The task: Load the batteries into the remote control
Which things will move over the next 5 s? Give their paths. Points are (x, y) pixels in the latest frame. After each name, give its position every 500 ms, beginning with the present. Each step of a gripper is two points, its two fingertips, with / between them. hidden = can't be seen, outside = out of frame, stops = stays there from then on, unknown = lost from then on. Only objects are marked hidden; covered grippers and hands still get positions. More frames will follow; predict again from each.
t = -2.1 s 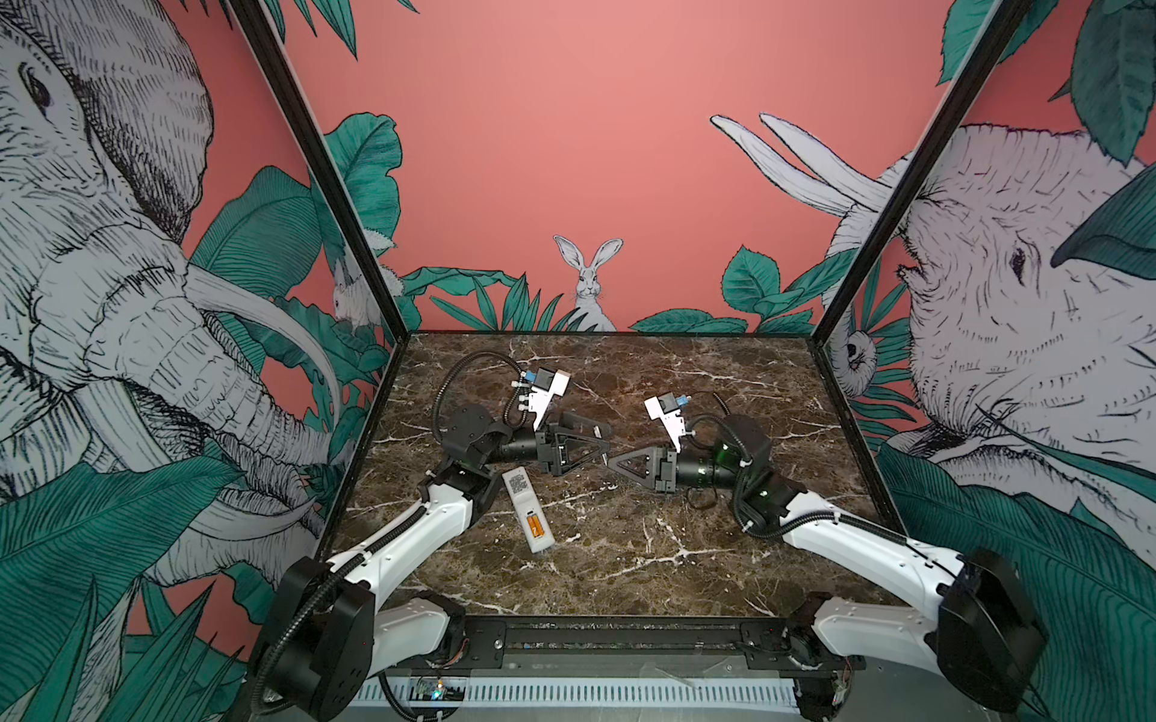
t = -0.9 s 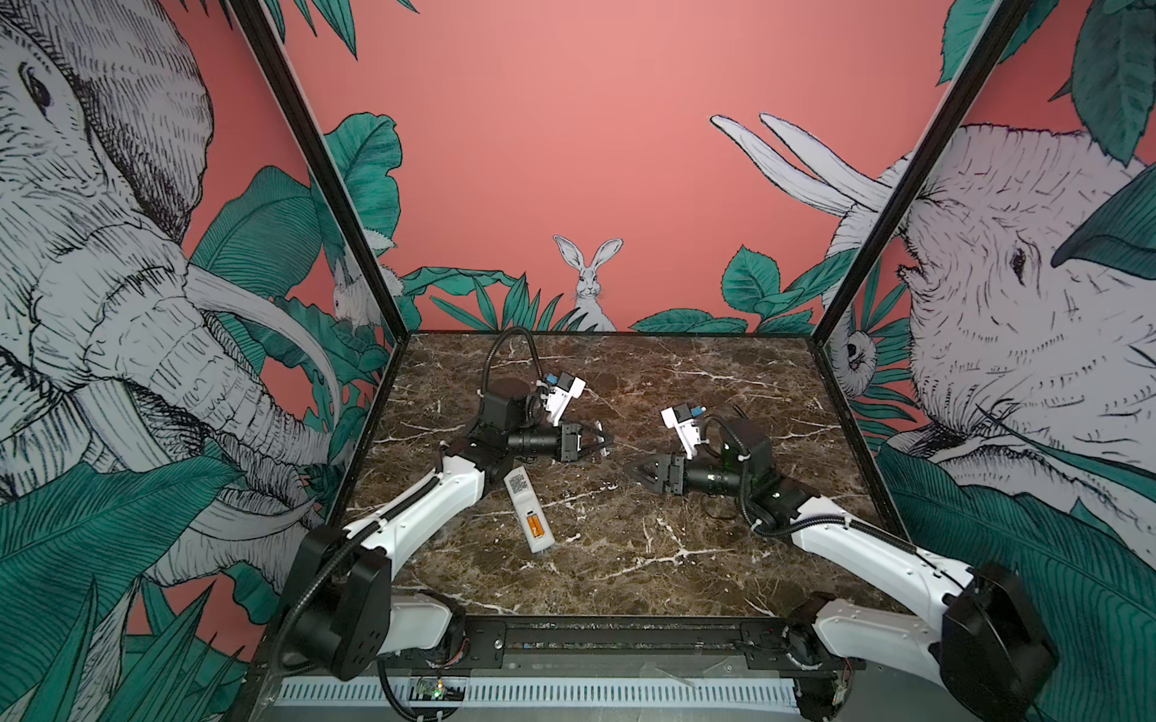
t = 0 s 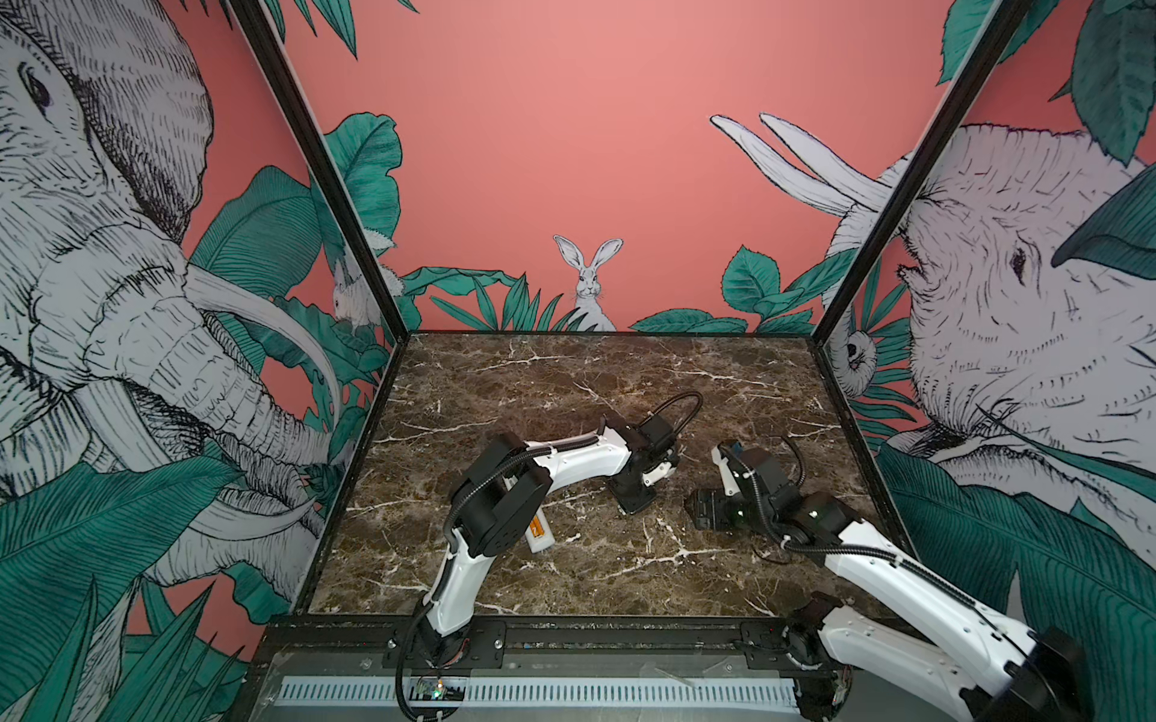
white remote control: (529, 509) (529, 509) (529, 509) (529, 509) (529, 509) (529, 509) (541, 510) (558, 514) (583, 516) stops
robot's left gripper: (627, 497)/(633, 505) (621, 490)/(626, 512) (576, 436)/(601, 467) (484, 476)/(525, 469) (493, 515)/(530, 493) (503, 513)/(536, 489) (529, 507)/(561, 487) (547, 521)/(580, 502) (573, 525)/(607, 508) (556, 524)/(594, 512) (524, 497)/(563, 484)
robot's right gripper: (684, 504)/(721, 504) (693, 520)/(731, 517) (676, 530)/(711, 521) (630, 524)/(658, 501) (623, 523)/(638, 496) (619, 514)/(629, 492) (622, 516)/(628, 504) (628, 522)/(634, 515) (636, 523)/(643, 518) stops

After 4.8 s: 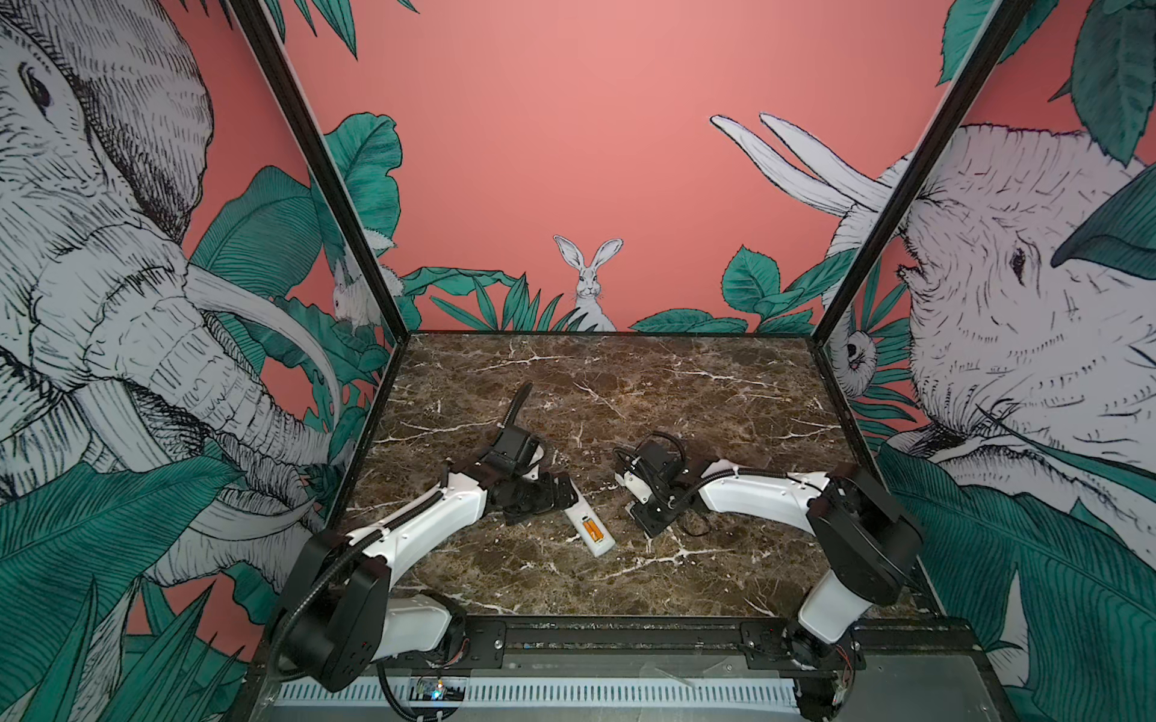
robot's left gripper: (535, 510)/(574, 497) (520, 489)/(560, 482) (526, 492)/(564, 493) (527, 483)/(563, 492) stops
robot's right gripper: (636, 526)/(644, 519) (628, 522)/(639, 513) (612, 513)/(619, 507) (582, 526)/(588, 519) (582, 531)/(588, 524) (583, 527)/(590, 521) (587, 530)/(593, 524) (587, 534)/(594, 527) (588, 539)/(596, 530) (588, 542)/(598, 530) (582, 526)/(587, 521)

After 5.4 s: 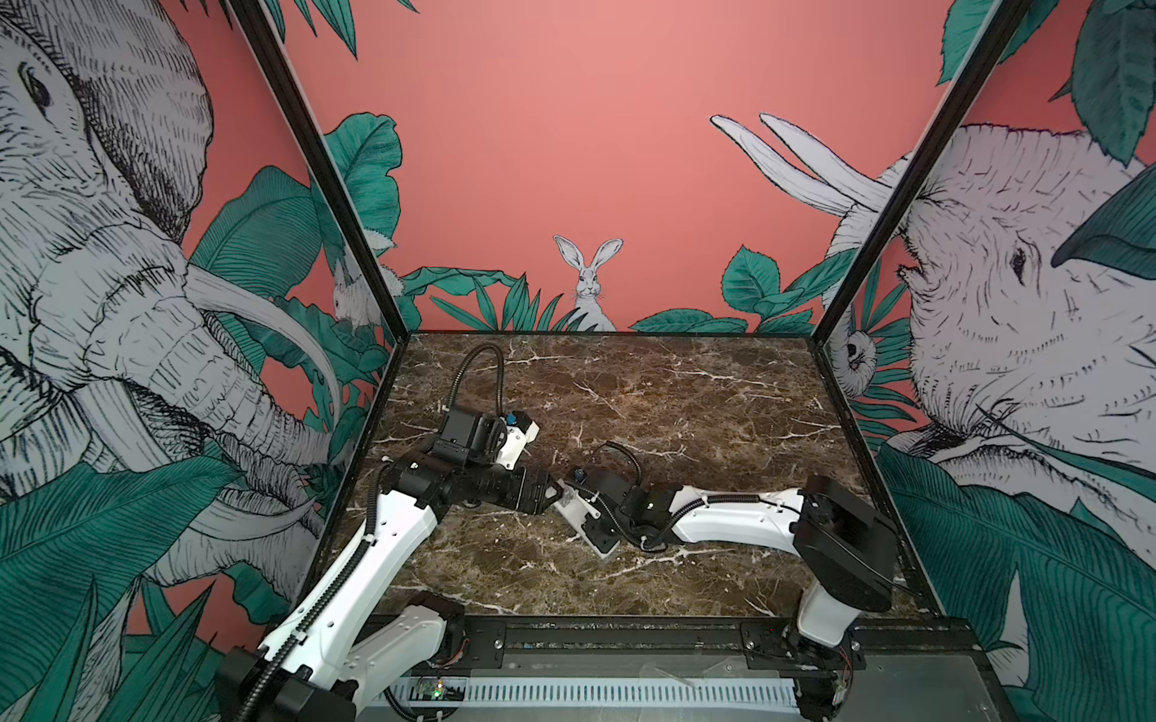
robot's left gripper: (522, 482)/(559, 492) (521, 482)/(559, 492) (521, 482)/(559, 492) (527, 484)/(564, 491) (531, 485)/(567, 489) (538, 494)/(572, 496) (567, 513)/(591, 516) (579, 510)/(602, 512) (583, 508)/(606, 511) (586, 517)/(608, 519) (585, 517)/(609, 520)
robot's right gripper: (587, 526)/(590, 523) (589, 531)/(592, 528) (598, 543)/(601, 540) (598, 546)/(601, 543) (597, 555)/(601, 552) (615, 530)/(628, 521) (619, 526)/(643, 512) (621, 532)/(646, 517) stops

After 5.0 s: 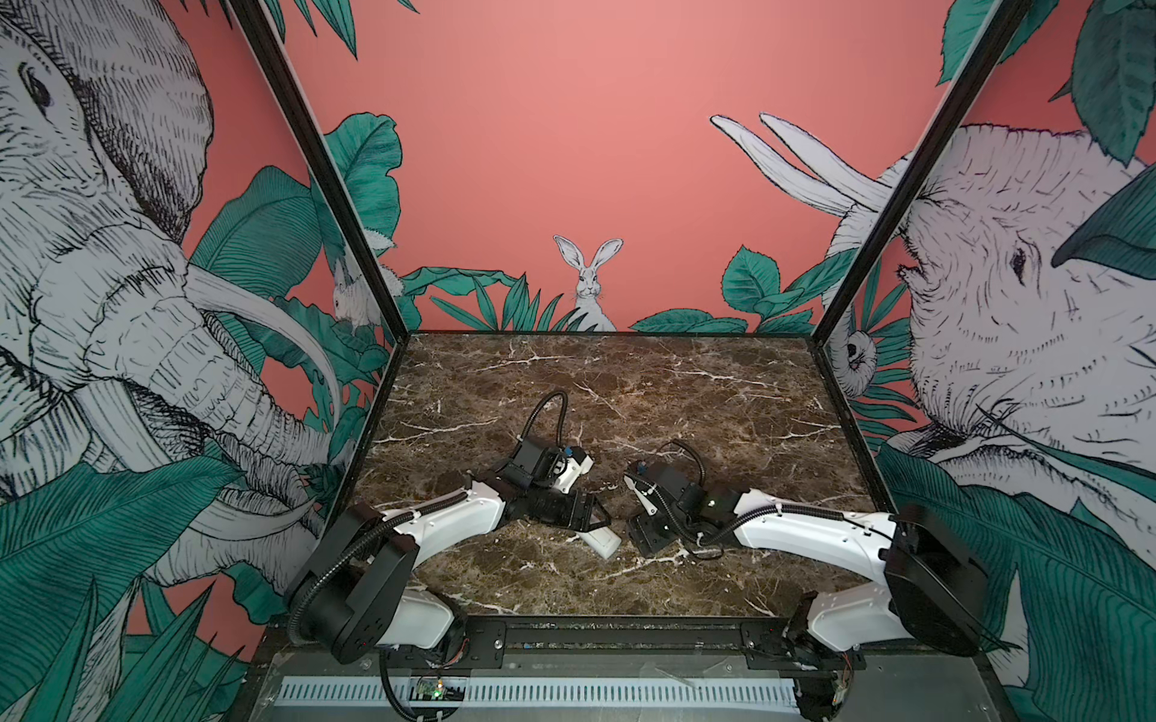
white remote control: (583, 522) (583, 522) (583, 522) (583, 522) (583, 522) (582, 522) (591, 503) (617, 447) (621, 429) stops
white battery cover: (600, 538) (600, 538) (600, 538) (600, 538) hidden hidden hidden (625, 464) (629, 455) stops
robot's left gripper: (585, 517)/(609, 520) (575, 509)/(607, 515) (519, 479)/(559, 483) (511, 477)/(553, 481) (511, 477)/(553, 480) (512, 475)/(554, 479) (521, 460)/(561, 465) (561, 435)/(590, 448) (599, 425)/(615, 446) (617, 412)/(622, 435) (626, 413)/(625, 438)
robot's right gripper: (628, 534)/(654, 520) (629, 531)/(643, 523) (595, 525)/(601, 521) (586, 527)/(595, 521) (586, 549)/(608, 529) (590, 550)/(610, 531) (601, 533)/(616, 521) (624, 481)/(639, 475) (623, 471)/(631, 467) stops

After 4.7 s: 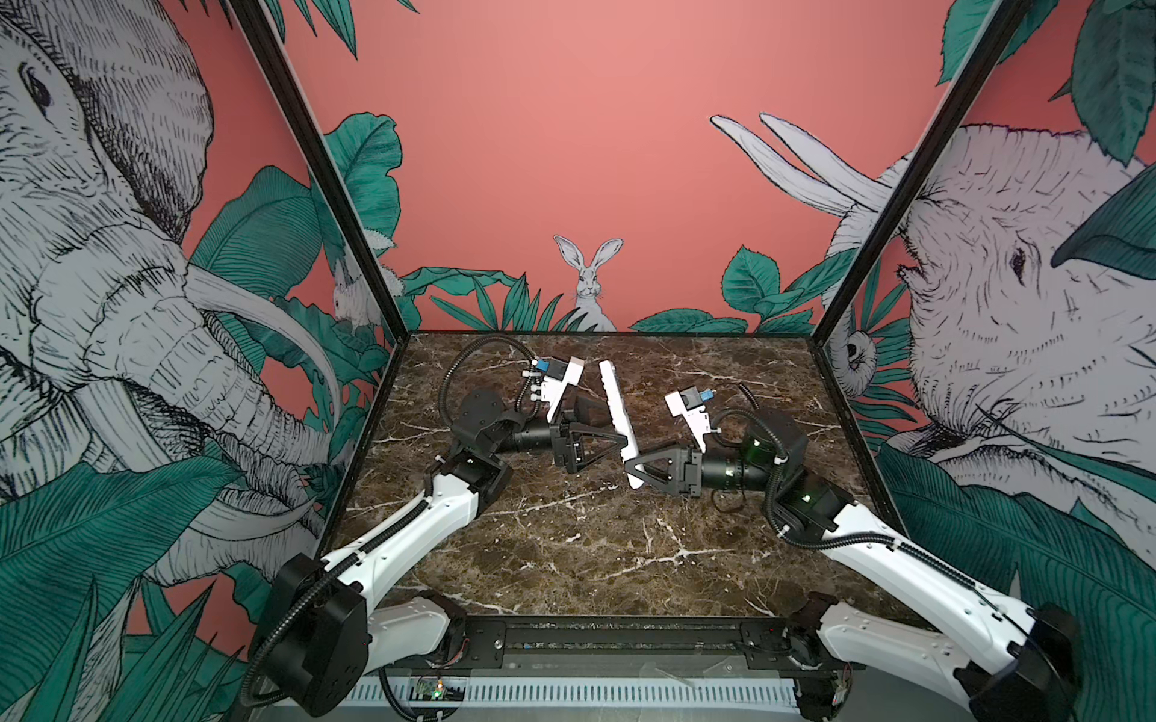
white remote control: (621, 424) (621, 426) (619, 425) (614, 419) (589, 430) (574, 463) (577, 466) stops
robot's left gripper: (623, 412)/(624, 438) (626, 416)/(626, 435) (625, 421)/(627, 434) (611, 413)/(620, 423) (583, 428)/(599, 432) (566, 462)/(586, 464) (569, 468)/(589, 470) (571, 466)/(591, 467) (569, 459)/(600, 463) (524, 408)/(566, 413) (458, 416)/(502, 421)
robot's right gripper: (626, 471)/(627, 465) (626, 473)/(626, 467) (624, 474)/(624, 466) (621, 486)/(629, 475) (636, 506)/(660, 493) (637, 533)/(662, 516) (635, 540)/(659, 520) (637, 538)/(662, 519) (637, 533)/(663, 514) (653, 495)/(685, 476) (679, 449)/(719, 428)

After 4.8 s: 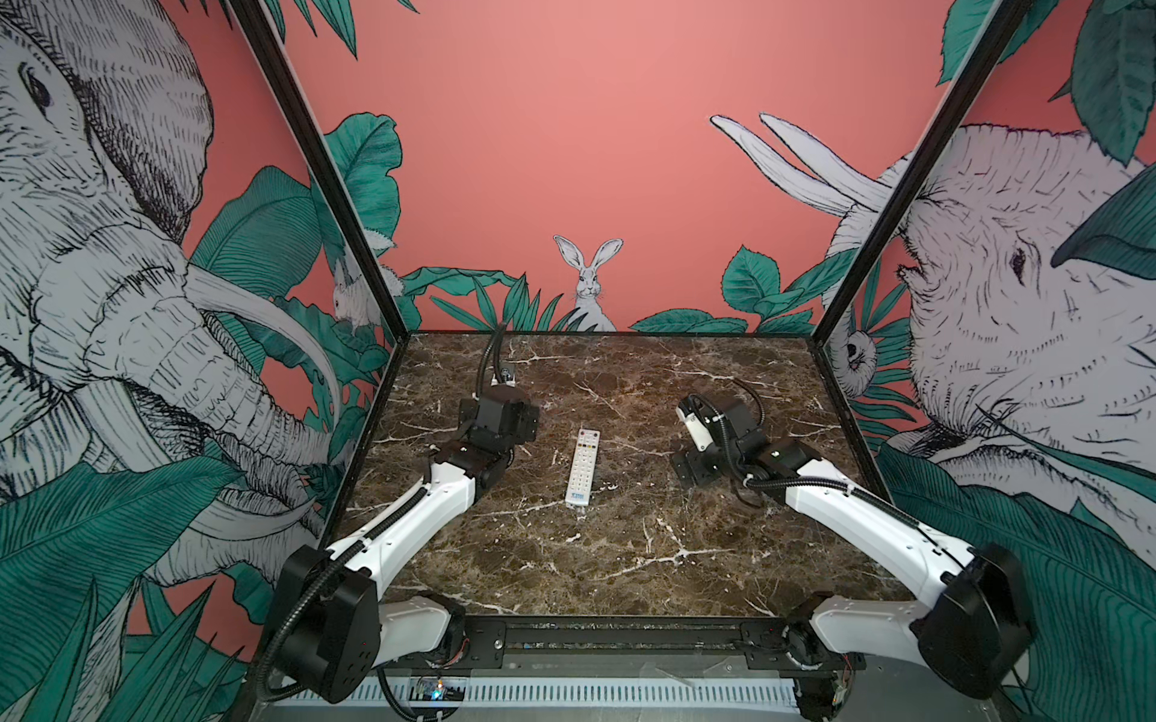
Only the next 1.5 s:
robot's left gripper: (473, 401)/(520, 406) (434, 428)/(479, 427) stops
robot's right gripper: (670, 462)/(708, 442) (704, 439)/(745, 424) (715, 440)/(755, 430) (732, 440)/(775, 435)

